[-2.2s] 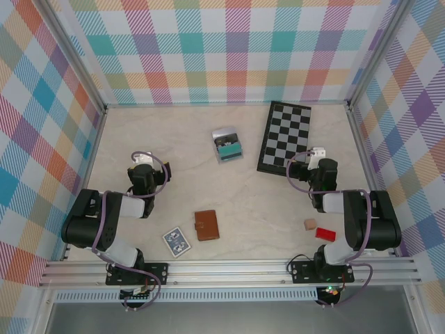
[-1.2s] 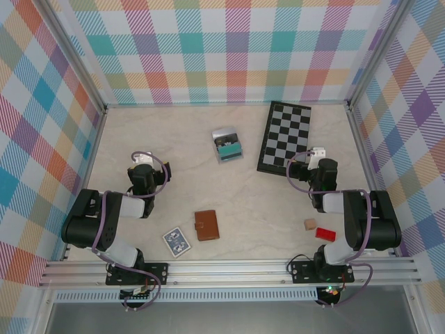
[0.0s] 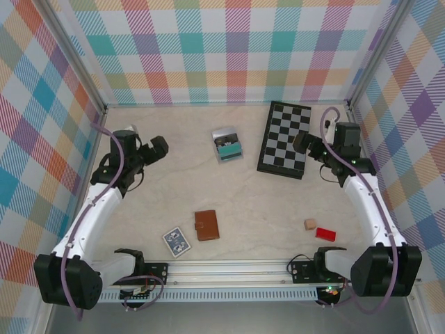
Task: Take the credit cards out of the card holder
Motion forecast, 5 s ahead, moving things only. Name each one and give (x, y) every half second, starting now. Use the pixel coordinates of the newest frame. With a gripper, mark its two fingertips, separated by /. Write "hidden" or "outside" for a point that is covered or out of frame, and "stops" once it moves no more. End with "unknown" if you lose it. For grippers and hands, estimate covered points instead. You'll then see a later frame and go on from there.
brown leather card holder: (207, 225) (207, 225) (207, 225) (222, 220) (241, 212) (241, 212) (241, 212) (241, 211) (245, 207) (253, 205) (256, 207)
robot's left gripper: (138, 154)/(161, 143) (180, 199)/(197, 190) (190, 228)/(203, 222) (210, 228)/(218, 224) (226, 215)/(235, 211) (201, 213)/(211, 207) (187, 218)/(198, 208) (188, 218)/(201, 207) (193, 217)/(205, 207) (200, 217)/(213, 208) (208, 215)/(223, 206)
robot's right gripper: (298, 141)/(320, 148) (270, 170)/(291, 178) (253, 182)/(274, 188) (250, 182)/(271, 187) (246, 188)/(266, 192) (230, 208)/(249, 206) (229, 212)/(247, 206) (232, 209)/(245, 207) (239, 198)/(245, 200) (260, 199)/(268, 203) (262, 201)/(274, 205)

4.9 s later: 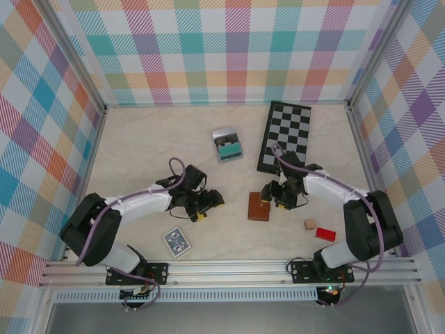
brown leather card holder: (259, 207) (247, 208) (238, 212) (236, 212) (237, 212) (239, 209) (238, 209) (238, 209) (236, 209) (235, 209) (231, 206)
robot's left gripper: (207, 215)/(221, 206) (218, 210)/(229, 202) (220, 214)/(228, 207) (225, 214)/(231, 208) (228, 212)/(232, 208) (230, 209)/(231, 208) (230, 209)/(231, 209) (229, 208)/(230, 208) (228, 208)/(228, 208) (212, 208)/(228, 198) (180, 204)/(199, 191)
robot's right gripper: (263, 200)/(276, 205) (249, 202)/(258, 204) (239, 205)/(248, 206) (239, 206)/(247, 207) (238, 205)/(246, 207) (244, 200)/(254, 202) (236, 209)/(246, 208) (239, 207)/(247, 207) (254, 204)/(260, 205) (249, 205)/(251, 206) (238, 192)/(239, 192)

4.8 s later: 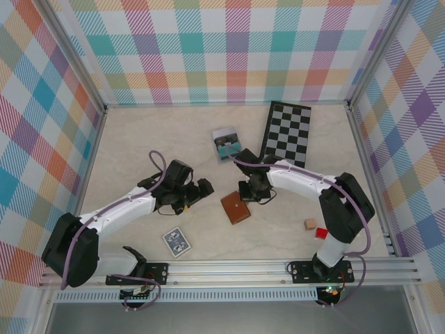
brown leather card holder: (236, 207) (223, 204) (224, 203) (229, 203) (228, 204) (229, 205) (231, 205) stops
robot's left gripper: (190, 205)/(210, 192) (176, 206)/(196, 192) (182, 209)/(201, 195) (209, 205)/(222, 196) (220, 202)/(233, 195) (226, 201)/(238, 195) (213, 201)/(225, 196) (215, 202)/(222, 199) (219, 202)/(227, 199) (215, 203)/(223, 200) (217, 204)/(224, 202)
robot's right gripper: (247, 200)/(248, 200) (228, 192)/(228, 192) (243, 196)/(244, 196) (254, 203)/(255, 203) (253, 204)/(253, 204) (255, 205)/(256, 205) (258, 203)/(259, 203) (260, 207)/(260, 207) stops

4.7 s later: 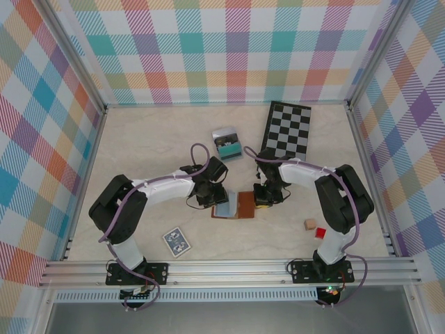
robot's left gripper: (216, 203)/(223, 201) (218, 204)/(225, 202) (231, 202)/(239, 199) (240, 201)/(248, 197) (233, 196)/(240, 192) (228, 198)/(233, 196) (229, 200)/(234, 197) (231, 201)/(236, 198) (233, 201)/(236, 199) (233, 200)/(234, 199) (229, 199)/(230, 199)
robot's right gripper: (259, 206)/(259, 206) (258, 206)/(259, 206) (258, 206)/(258, 206) (256, 203)/(256, 203) (257, 188)/(263, 188) (245, 194)/(248, 194) (245, 196)/(248, 196) (245, 199)/(248, 199) stops

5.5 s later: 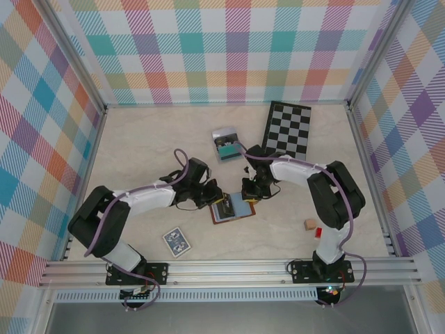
black printed credit card: (228, 204) (228, 180) (232, 163) (232, 154) (229, 149) (227, 144) (228, 138) (227, 139) stops
robot's left gripper: (222, 197)/(222, 197) (222, 172)/(222, 172) (226, 154)/(226, 154) (224, 156)/(227, 150) (229, 151)/(229, 151) (218, 140)/(218, 140) (222, 137)/(222, 137) (228, 136)/(228, 136) (228, 137)/(228, 137) (226, 134)/(227, 139) (225, 129)/(229, 136)
robot's right gripper: (244, 200)/(247, 200) (240, 171)/(247, 174) (235, 162)/(238, 165) (235, 156)/(235, 156) (235, 152)/(235, 152) (248, 151)/(262, 164) (260, 159)/(276, 172) (261, 162)/(277, 175) stops

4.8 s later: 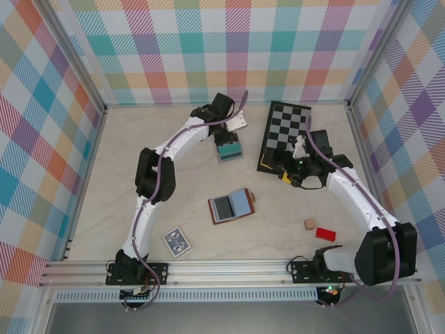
robot's left gripper: (225, 130)/(229, 137) (210, 127)/(219, 132) (170, 170)/(188, 168) (187, 196)/(204, 188) (212, 205)/(222, 197) (215, 209)/(220, 205) (214, 212)/(217, 210) (214, 212)/(216, 211) (212, 213)/(214, 212) (212, 209)/(214, 208) (220, 209)/(220, 209)
robot's right gripper: (263, 163)/(279, 176) (254, 174)/(271, 180) (231, 194)/(246, 194) (228, 201)/(237, 202) (232, 206)/(237, 206) (231, 207)/(234, 208) (230, 208)/(233, 208) (230, 208)/(232, 208) (234, 208)/(234, 208) stops

